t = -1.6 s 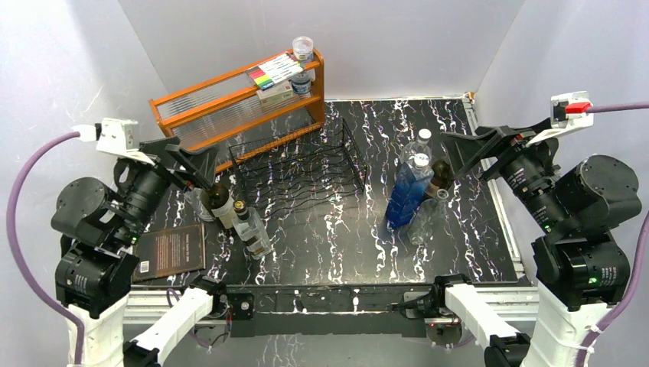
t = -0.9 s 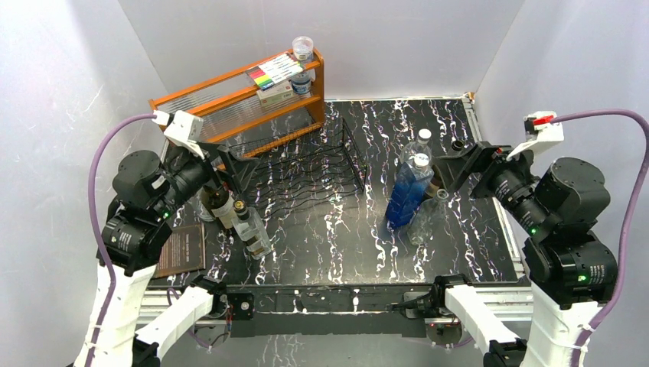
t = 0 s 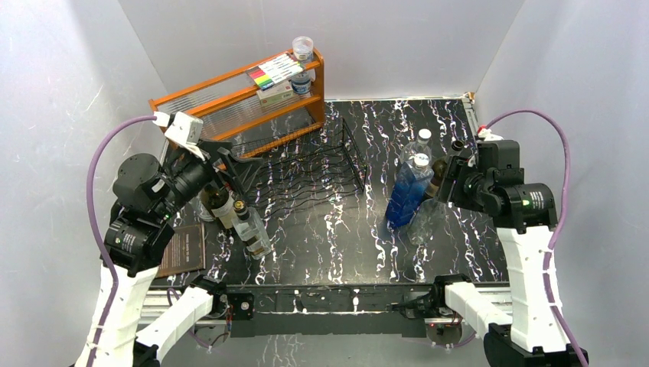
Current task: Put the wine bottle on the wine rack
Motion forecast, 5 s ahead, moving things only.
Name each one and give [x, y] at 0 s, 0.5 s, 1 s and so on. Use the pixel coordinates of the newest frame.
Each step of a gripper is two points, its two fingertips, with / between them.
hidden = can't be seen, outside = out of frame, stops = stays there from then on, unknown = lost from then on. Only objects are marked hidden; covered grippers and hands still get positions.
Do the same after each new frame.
clear empty glass bottle: [426, 220] [426, 220] [425, 221] [420, 226] [416, 231] [392, 222] [366, 210] [352, 203] [352, 198] [351, 200] [351, 204]
robot's left gripper: [233, 143]/[263, 157] [233, 143]/[264, 157] [236, 142]/[266, 155] [251, 142]/[278, 155] [268, 134]/[291, 146] [286, 150]/[305, 162] [321, 192]/[335, 213] [328, 197]/[342, 223] [332, 199]/[345, 226] [332, 198]/[341, 216] [330, 194]/[336, 213]
robot's right gripper: [438, 193]/[461, 199] [437, 192]/[454, 196] [437, 196]/[449, 198] [435, 194]/[447, 196] [420, 208]/[432, 207] [391, 206]/[401, 205] [374, 188]/[382, 186] [371, 185]/[380, 185] [371, 181]/[379, 184] [371, 180]/[379, 184] [366, 186]/[387, 185]

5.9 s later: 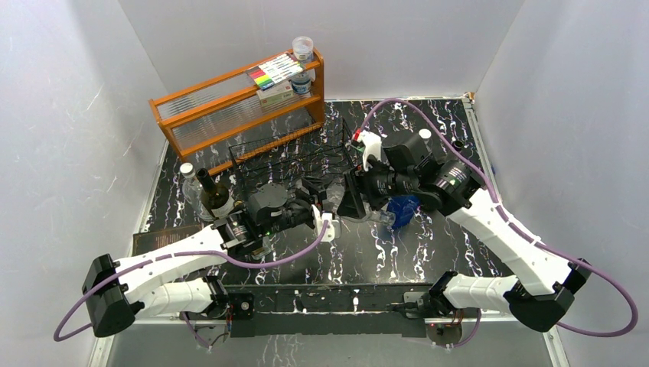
clear empty glass bottle: [349, 204] [349, 204] [349, 204] [348, 200] [346, 195] [330, 206] [313, 226] [301, 223] [289, 218] [278, 209] [269, 202]
robot's left gripper: [332, 180]/[334, 200] [331, 182]/[332, 201] [330, 180]/[332, 199] [321, 169]/[330, 200] [309, 151]/[329, 184] [261, 111]/[299, 138] [256, 139]/[291, 156] [258, 142]/[294, 157] [259, 144]/[295, 159] stops
robot's right gripper: [338, 210]/[354, 199] [337, 211]/[352, 201] [338, 212]/[353, 203] [344, 209]/[360, 201] [348, 209]/[365, 201] [326, 220]/[343, 211] [309, 240]/[325, 229] [293, 228]/[310, 221] [277, 220]/[294, 216] [269, 206]/[286, 205] [262, 203]/[278, 202]

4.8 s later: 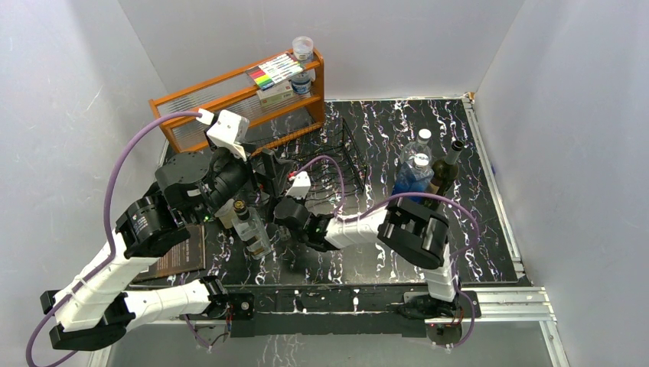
clear empty glass bottle: [272, 205] [266, 197] [262, 193] [260, 191] stops
robot's left gripper: [256, 145]/[292, 160] [257, 147]/[293, 161] [258, 147]/[293, 162] [251, 147]/[287, 163] [253, 151]/[289, 167] [255, 152]/[290, 168] [256, 152]/[291, 169] [254, 150]/[290, 167] [249, 152]/[282, 167] [228, 160]/[260, 173] [170, 148]/[201, 156]
robot's right gripper: [267, 204]/[284, 203] [261, 201]/[278, 201] [257, 200]/[279, 200] [258, 202]/[279, 203] [268, 219]/[279, 221] [263, 214]/[269, 215] [257, 212]/[273, 215] [266, 204]/[285, 206] [295, 217]/[316, 210] [269, 220]/[287, 206] [234, 219]/[255, 203]

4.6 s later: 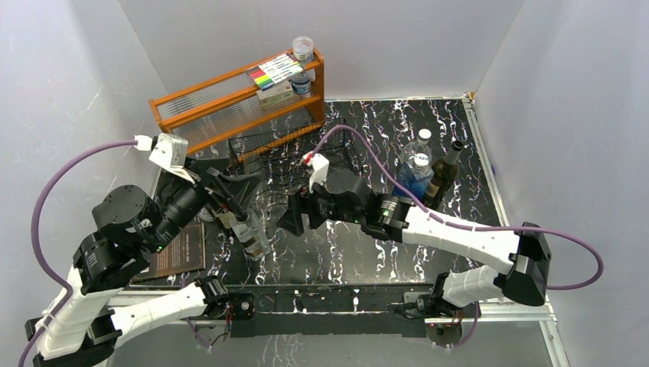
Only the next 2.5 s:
clear labelled bottle with dark cap: [250, 232] [250, 232] [250, 232] [248, 237] [285, 234] [300, 234]
robot's left gripper: [231, 158]/[263, 172] [177, 149]/[209, 157] [168, 149]/[201, 156] [172, 149]/[207, 157] [238, 157]/[271, 180] [268, 177]/[298, 197]
robot's right gripper: [277, 222]/[295, 209] [237, 221]/[258, 205] [226, 217]/[243, 205] [236, 210]/[246, 203] [287, 201]/[296, 195] [306, 198]/[315, 194]

